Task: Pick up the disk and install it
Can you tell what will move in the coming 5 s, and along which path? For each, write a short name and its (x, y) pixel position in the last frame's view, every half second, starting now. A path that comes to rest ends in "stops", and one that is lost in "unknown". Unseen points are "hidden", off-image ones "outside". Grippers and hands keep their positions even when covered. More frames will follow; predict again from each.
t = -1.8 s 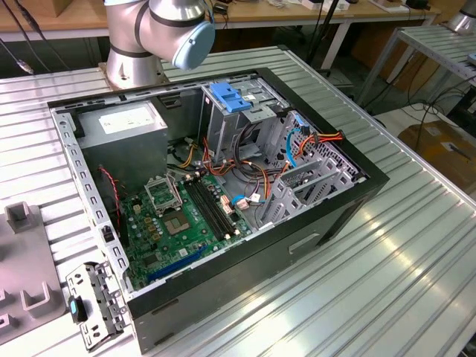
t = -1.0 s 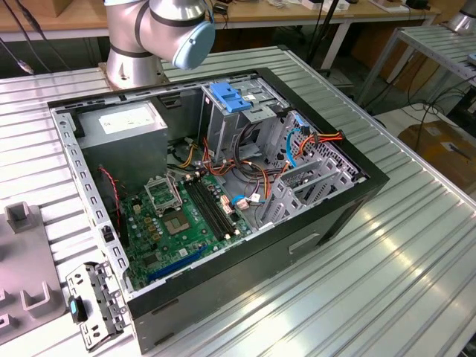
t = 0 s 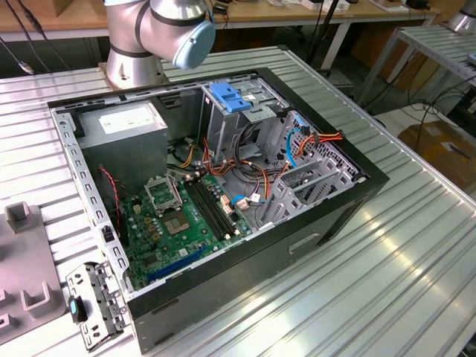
hard disk in blue caddy: hidden hidden hidden hidden hidden hidden hidden hidden (0, 103) (1, 99) (2, 92)

